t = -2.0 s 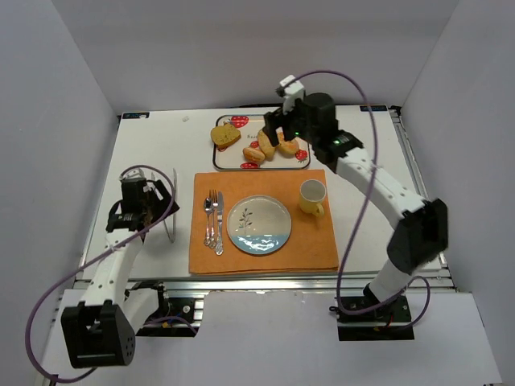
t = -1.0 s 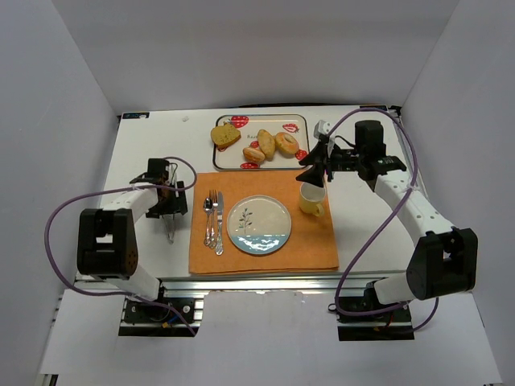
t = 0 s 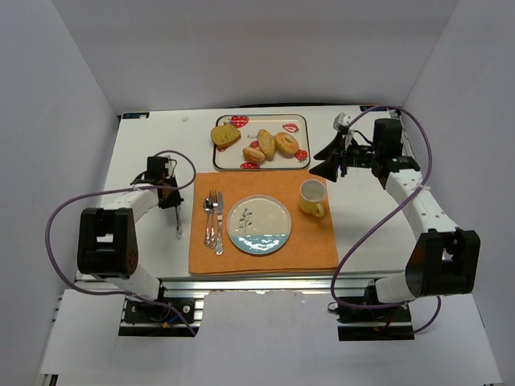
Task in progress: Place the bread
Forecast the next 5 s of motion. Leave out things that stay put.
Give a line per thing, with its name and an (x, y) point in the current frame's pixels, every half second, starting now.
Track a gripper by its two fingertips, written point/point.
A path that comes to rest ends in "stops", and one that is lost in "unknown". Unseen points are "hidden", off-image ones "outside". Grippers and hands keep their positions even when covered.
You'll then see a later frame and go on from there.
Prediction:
metal tongs: (176, 199) (226, 151) (250, 155) (265, 160) (271, 158) (273, 157) (273, 159) (275, 159) (275, 158) (274, 161) (278, 155)
robot's left gripper: (178, 203)/(178, 203) (225, 159)/(232, 155) (248, 162)/(256, 159) (261, 170)/(270, 165) (266, 167)/(275, 161) (269, 167)/(277, 160) (272, 165)/(278, 160) (277, 164)/(279, 162) (277, 162)/(278, 160) (275, 168)/(278, 164) (278, 163)/(283, 156)

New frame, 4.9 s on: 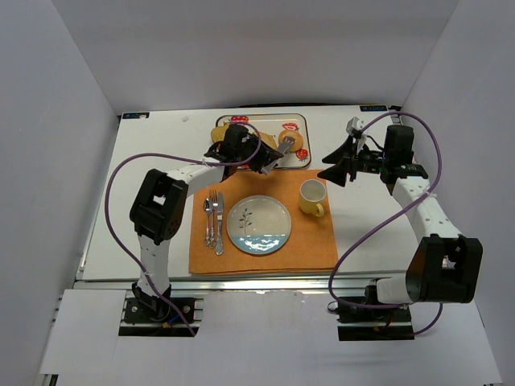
ring-shaped bagel: (291, 141) (291, 141) (291, 141) (291, 141) (291, 140) (292, 139) (292, 139) (292, 139) (292, 138) (295, 135) (294, 124)

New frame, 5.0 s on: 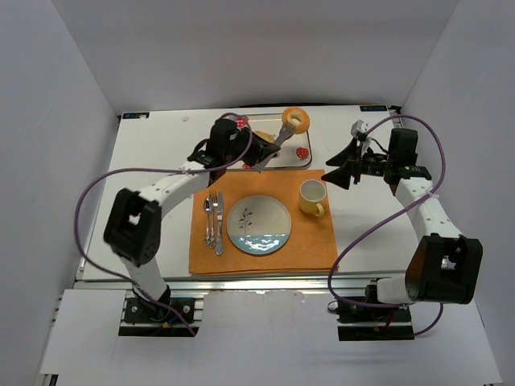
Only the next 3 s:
metal tongs: (274, 147) (237, 220) (237, 228) (233, 226) (214, 213) (177, 196) (169, 200)
ring-shaped bagel: (295, 120) (270, 197) (264, 208) stops
robot's left gripper: (277, 153)/(279, 149) (243, 223)/(246, 219) (237, 237)/(242, 231) (232, 237)/(240, 228) (222, 222)/(224, 220) (177, 205)/(180, 205) (165, 209)/(172, 208)
robot's right gripper: (321, 176)/(326, 163) (322, 174)/(326, 160) (321, 174)/(326, 160) (321, 174)/(326, 160) (319, 178)/(324, 163) (302, 189)/(309, 169) (307, 172)/(323, 156)

